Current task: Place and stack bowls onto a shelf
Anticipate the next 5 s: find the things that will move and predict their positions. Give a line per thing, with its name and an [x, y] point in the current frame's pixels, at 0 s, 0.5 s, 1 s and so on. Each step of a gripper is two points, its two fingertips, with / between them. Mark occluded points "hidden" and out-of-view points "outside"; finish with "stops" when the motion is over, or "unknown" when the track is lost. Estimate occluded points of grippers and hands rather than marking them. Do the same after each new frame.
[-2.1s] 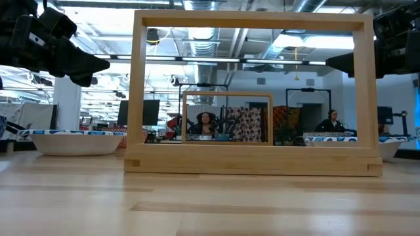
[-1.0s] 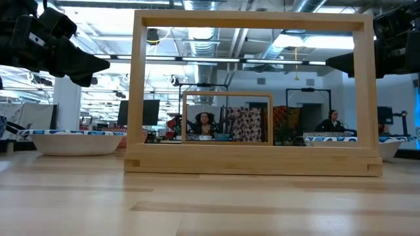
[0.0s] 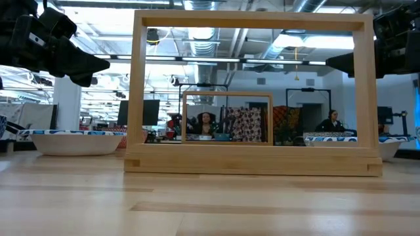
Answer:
black-and-white patterned bowl: [328, 145] [328, 145] [328, 145] [328, 145] [328, 145] [328, 145] [327, 143] [324, 135] [321, 91] [262, 85] [231, 116]
robot's right gripper: [328, 65]/[326, 66] [331, 28]/[328, 32] [329, 13]/[328, 18] [285, 37]/[287, 40] [302, 94]/[305, 96] [333, 120]/[350, 123] [336, 133]/[357, 135] [343, 135]/[345, 135] [336, 91]/[337, 91] [279, 91]/[280, 92] [249, 127]/[251, 127]

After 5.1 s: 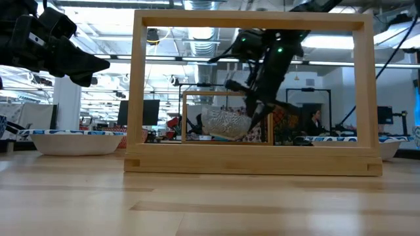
black-and-white patterned bowl: [226, 124] [226, 129] [226, 134] [226, 139] stops
blue-rimmed paper bowl: [73, 142] [73, 142] [73, 142] [73, 142] [73, 142] [73, 142] [73, 142] [73, 142] [73, 142] [75, 141] [102, 119]
robot's left gripper: [108, 66]/[108, 66] [108, 66]/[108, 66] [108, 66]/[108, 66] [108, 66]/[108, 66] [108, 66]/[108, 66] [110, 62]/[110, 62] [103, 2]/[103, 2] [128, 56]/[135, 45] [109, 119]/[125, 111] [108, 145]/[127, 141] [127, 113]/[128, 113]
robot's right gripper: [247, 129]/[248, 130] [245, 139]/[248, 140] [246, 127]/[255, 130] [288, 94]/[300, 96] [301, 71]/[311, 83] [282, 41]/[288, 56] [271, 32]/[277, 48] [266, 31]/[272, 48] [268, 41]/[275, 57] [269, 44]/[276, 58] [269, 45]/[276, 59]

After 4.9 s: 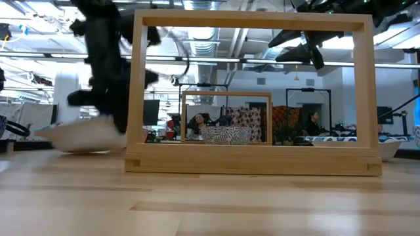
blue-rimmed paper bowl: [86, 135] [164, 53] [200, 69] [235, 85] [255, 105] [250, 115] [245, 136] [244, 141] stops
robot's left gripper: [123, 131]/[124, 131] [172, 35]/[172, 35] [219, 61]/[219, 61] [230, 81]/[230, 81] [223, 103]/[223, 103] [222, 104]/[217, 103] [224, 94]/[208, 91] [221, 52]/[218, 34] outside [189, 6]/outside [168, 12]/outside
robot's right gripper: [269, 45]/[276, 59] [271, 27]/[277, 42] outside/[288, 2] outside outside outside/[292, 1] outside/[292, 1] outside/[292, 5] outside/[293, 13] outside/[293, 13] outside/[291, 16]

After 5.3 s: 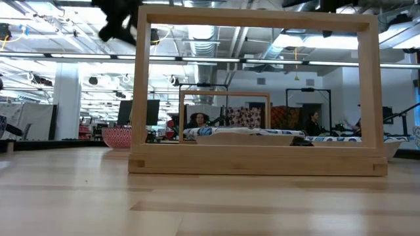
red patterned bowl: [125, 138] [125, 138] [125, 138] [125, 138] [121, 126] [143, 77] [206, 75] [228, 101] [229, 111] [227, 117] [224, 122]
robot's left gripper: [144, 52]/[153, 46] [125, 112]/[129, 110] [124, 127]/[126, 128] [121, 134]/[121, 135] [120, 126]/[120, 126] [134, 65]/[134, 65] [205, 64]/[205, 64] [219, 101]/[219, 101] [213, 113]/[213, 113] [219, 113]/[218, 113] [225, 111]/[221, 112]
robot's right gripper: [282, 6]/[286, 22] [279, 17]/[283, 32] [279, 18]/[284, 33] [279, 18]/[284, 33] [279, 18]/[284, 33] [279, 18]/[283, 32] [280, 2]/[283, 18] outside outside/[292, 5] stops

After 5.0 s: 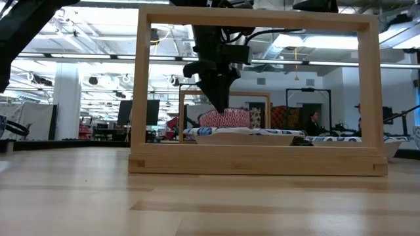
robot's left gripper: [225, 111]/[221, 112] [226, 82]/[227, 78] [235, 71]/[235, 71] [237, 96]/[237, 96] [230, 109]/[230, 109] [228, 53]/[228, 53] [191, 18]/[191, 18] [188, 18]/[188, 18] [188, 18]/[188, 18] [187, 16]/[187, 16] [179, 15]/[179, 15]
robot's right gripper: outside/[293, 7] outside/[293, 7] outside/[293, 9] outside/[294, 12] outside/[294, 13] [281, 25]/[287, 39] [263, 71]/[263, 72] [246, 99]/[246, 99] [242, 112]/[242, 112] [247, 74]/[247, 74] [275, 11]/[275, 12]

